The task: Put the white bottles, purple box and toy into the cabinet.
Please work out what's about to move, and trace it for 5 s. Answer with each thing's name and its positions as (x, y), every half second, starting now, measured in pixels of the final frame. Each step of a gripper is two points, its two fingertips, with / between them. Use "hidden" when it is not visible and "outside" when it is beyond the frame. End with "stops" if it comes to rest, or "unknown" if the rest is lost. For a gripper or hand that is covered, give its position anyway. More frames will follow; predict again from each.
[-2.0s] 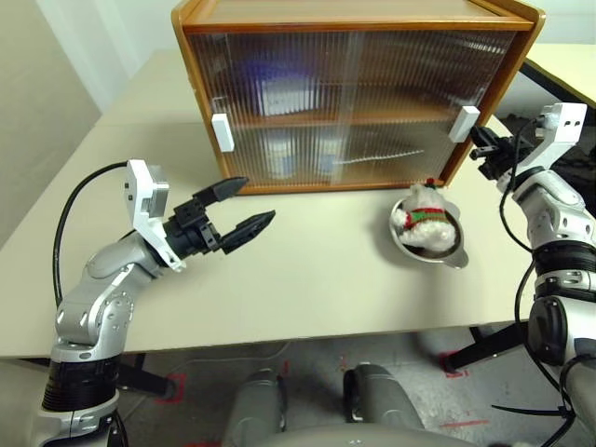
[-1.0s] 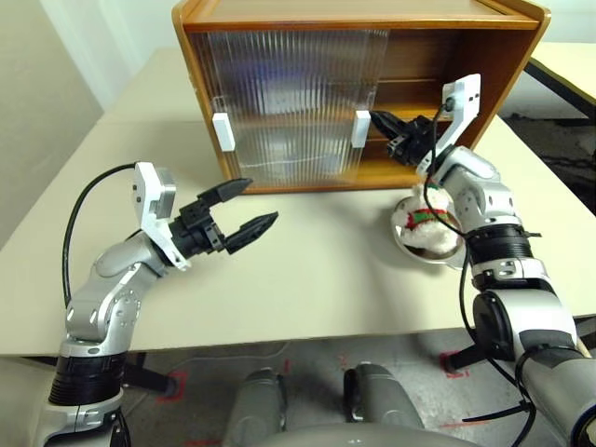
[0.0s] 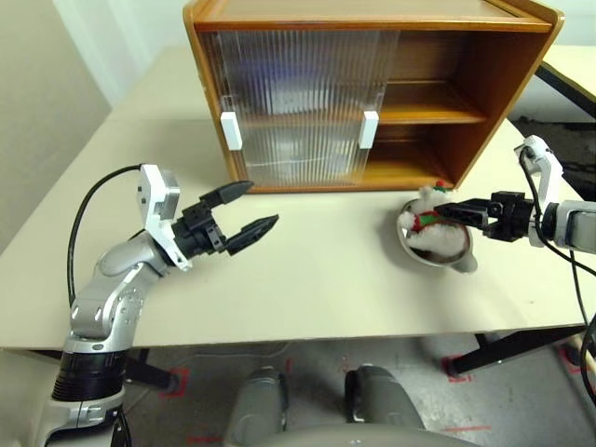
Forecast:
ribbed glass sliding door with white handle: (308, 103) (308, 103) (308, 103) (308, 103) (313, 104) (318, 104) (318, 104) (318, 104) (318, 104) (323, 105) (325, 105)
white plush toy with red and green vest: (434, 223) (440, 214) (451, 166) (453, 93) (444, 74) (436, 82) (431, 85) (431, 85) (431, 85) (436, 87) (439, 89)
steel bowl with handles: (436, 234) (436, 234) (436, 234) (436, 234) (441, 236) (443, 237) (443, 237) (443, 237) (443, 237) (442, 234) (440, 221)
right gripper: (434, 209)/(444, 206) (437, 203)/(444, 205) (456, 155)/(462, 156) (464, 81)/(469, 83) (458, 50)/(468, 53) (478, 92)/(491, 92) (504, 152)/(514, 150) (485, 181)/(492, 184) (465, 207)/(477, 227) (464, 201)/(471, 213) (463, 189)/(466, 194)

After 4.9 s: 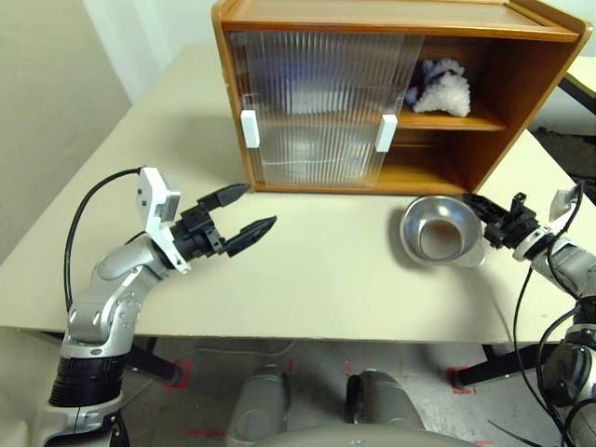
steel bowl with handles: (441, 231) (433, 180) (427, 166) (425, 160) (414, 162) (424, 166) (415, 162) (417, 158) (419, 157) stops
right gripper: (463, 197)/(467, 201) (466, 161)/(465, 166) (463, 156)/(461, 161) (461, 156)/(459, 161) (468, 141)/(455, 159) (481, 159)/(476, 164) (417, 182)/(419, 182) (398, 181)/(401, 179) (373, 179)/(376, 177) (352, 148)/(356, 146) (367, 135)/(372, 133)

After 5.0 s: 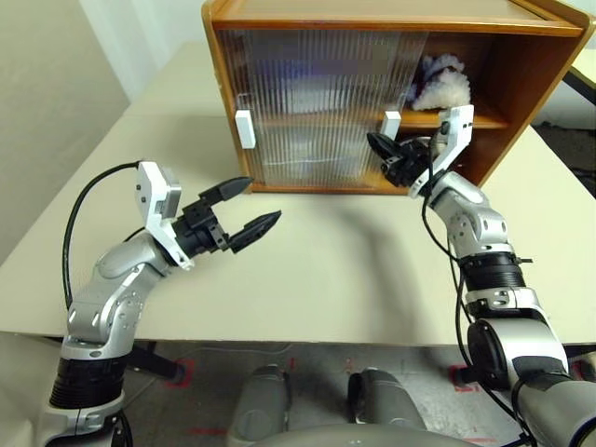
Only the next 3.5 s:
ribbed glass sliding door with white handle: (330, 104) (361, 105) (389, 106) (419, 107) (445, 108) (450, 107) (457, 105) (463, 103)
left gripper: (253, 179)/(281, 211) (257, 175)/(284, 209) (257, 178)/(283, 210) (258, 178)/(284, 210) (257, 178)/(284, 211) (239, 181)/(269, 210) (175, 187)/(214, 198) (148, 188)/(192, 192)
right gripper: (367, 135)/(372, 133) (396, 134)/(400, 132) (421, 135)/(426, 133) (449, 136)/(455, 134) (472, 135)/(480, 133) (463, 139)/(483, 136) (507, 179)/(535, 180) (532, 195)/(563, 199)

